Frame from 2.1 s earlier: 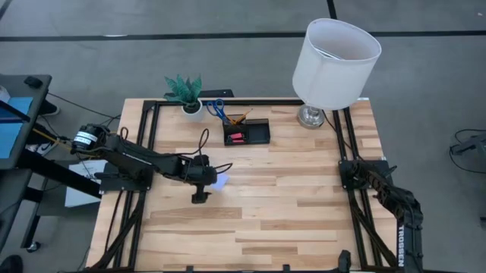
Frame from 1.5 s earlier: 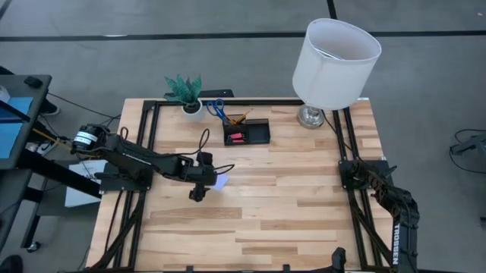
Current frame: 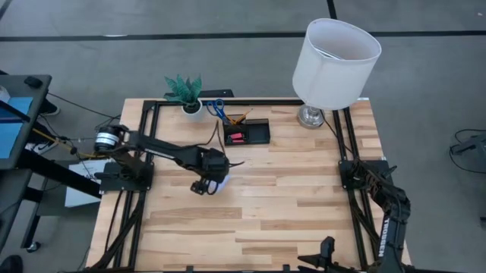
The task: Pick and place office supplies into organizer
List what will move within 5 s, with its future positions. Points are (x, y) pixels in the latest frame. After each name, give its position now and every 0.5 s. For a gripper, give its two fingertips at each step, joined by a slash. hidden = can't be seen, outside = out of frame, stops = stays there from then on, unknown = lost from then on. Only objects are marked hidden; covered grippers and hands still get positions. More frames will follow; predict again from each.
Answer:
lavender sticky note pad: (218, 181) (218, 181) (218, 181) (218, 181) (218, 181) (219, 181) (226, 171) (245, 148) (256, 134) hidden hidden
robot's left gripper: (217, 167)/(209, 184) (217, 168)/(208, 185) (217, 171)/(208, 187) (218, 172)/(209, 188) (218, 173)/(211, 185) (215, 179)/(215, 179) (224, 170)/(224, 170) (247, 143)/(247, 143) (254, 132)/(254, 132) (253, 124)/(253, 124) (255, 125)/(255, 126)
robot's right gripper: (299, 267)/(299, 259) (294, 264)/(295, 256) (294, 265)/(294, 257) (290, 261)/(291, 253) (287, 257)/(287, 249) (286, 259)/(287, 251) (290, 263)/(290, 255) (298, 270)/(297, 262) (299, 271)/(299, 263) outside/(299, 265) outside/(298, 269)

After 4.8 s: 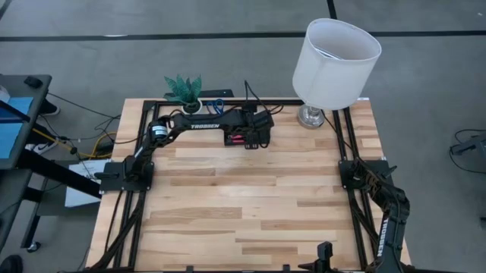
robot's left gripper: (255, 125)/(255, 125) (255, 125)/(255, 126) (255, 125)/(255, 127) (255, 127)/(255, 130) (255, 126)/(255, 133) (253, 124)/(253, 132) (258, 132)/(257, 140) (265, 120)/(265, 129) (264, 122)/(264, 133) (229, 129)/(230, 140) (210, 136)/(213, 145)
robot's right gripper: outside/(299, 267) outside/(298, 270) outside/(298, 271) outside outside outside outside outside/(296, 271) (318, 261)/(320, 252) (313, 209)/(314, 199) (293, 196)/(290, 188)

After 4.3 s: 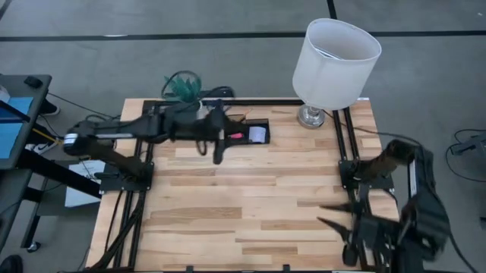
robot's left gripper: (246, 125)/(247, 137) (212, 131)/(215, 141) (210, 143)/(212, 152) (207, 151)/(208, 159) (204, 149)/(206, 157) (204, 154)/(206, 162) (200, 159)/(202, 167) (195, 161)/(196, 169) (193, 152)/(195, 160) stops
robot's right gripper: (318, 221)/(320, 211) (296, 202)/(296, 193) (298, 194)/(295, 187) (299, 182)/(297, 175) (300, 172)/(297, 166) (297, 164)/(295, 159) stops

